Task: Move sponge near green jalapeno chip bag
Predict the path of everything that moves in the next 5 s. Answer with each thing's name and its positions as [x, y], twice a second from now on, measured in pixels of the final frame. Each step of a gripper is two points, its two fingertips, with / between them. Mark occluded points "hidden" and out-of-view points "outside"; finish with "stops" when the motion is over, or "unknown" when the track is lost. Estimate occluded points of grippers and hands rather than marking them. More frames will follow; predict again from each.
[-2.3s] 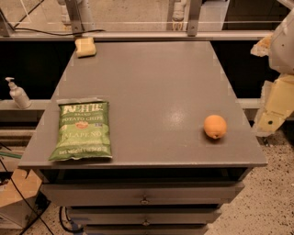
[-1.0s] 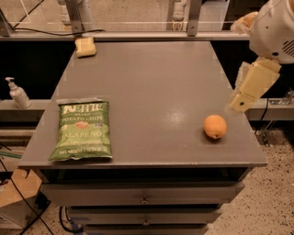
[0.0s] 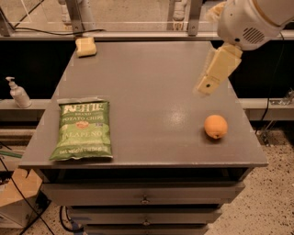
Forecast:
robot gripper with yellow fingers: [198, 95]/[207, 17] [171, 86]/[181, 19] [149, 80]/[164, 21] [132, 74]/[152, 24] [121, 71]/[145, 27] [113, 70]/[140, 30] [104, 68]/[132, 32] [93, 66]/[122, 34] [85, 64]/[113, 36] [79, 63]/[107, 37] [77, 62]/[104, 37]

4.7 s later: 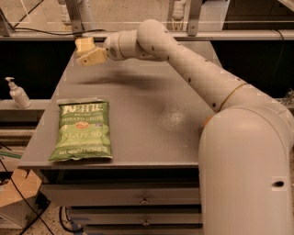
robot gripper with yellow fingers: [78, 63]/[106, 37] [76, 62]/[104, 38] [73, 61]/[99, 37] [70, 60]/[95, 37] [69, 60]/[95, 38] [68, 60]/[93, 38] [68, 59]/[93, 39] [73, 57]/[91, 41] [78, 56]/[90, 44] [81, 54]/[89, 45] [82, 50]/[90, 42]

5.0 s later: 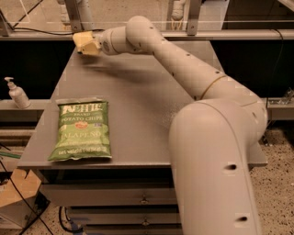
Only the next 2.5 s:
yellow sponge: [84, 43] [83, 43] [87, 53] [95, 70] [102, 86] [110, 88]
robot gripper with yellow fingers: [82, 50]/[90, 42] [86, 53]/[94, 41] [93, 65]/[99, 50] [103, 80]/[105, 64] [113, 96]/[112, 78] [120, 100]/[119, 81]

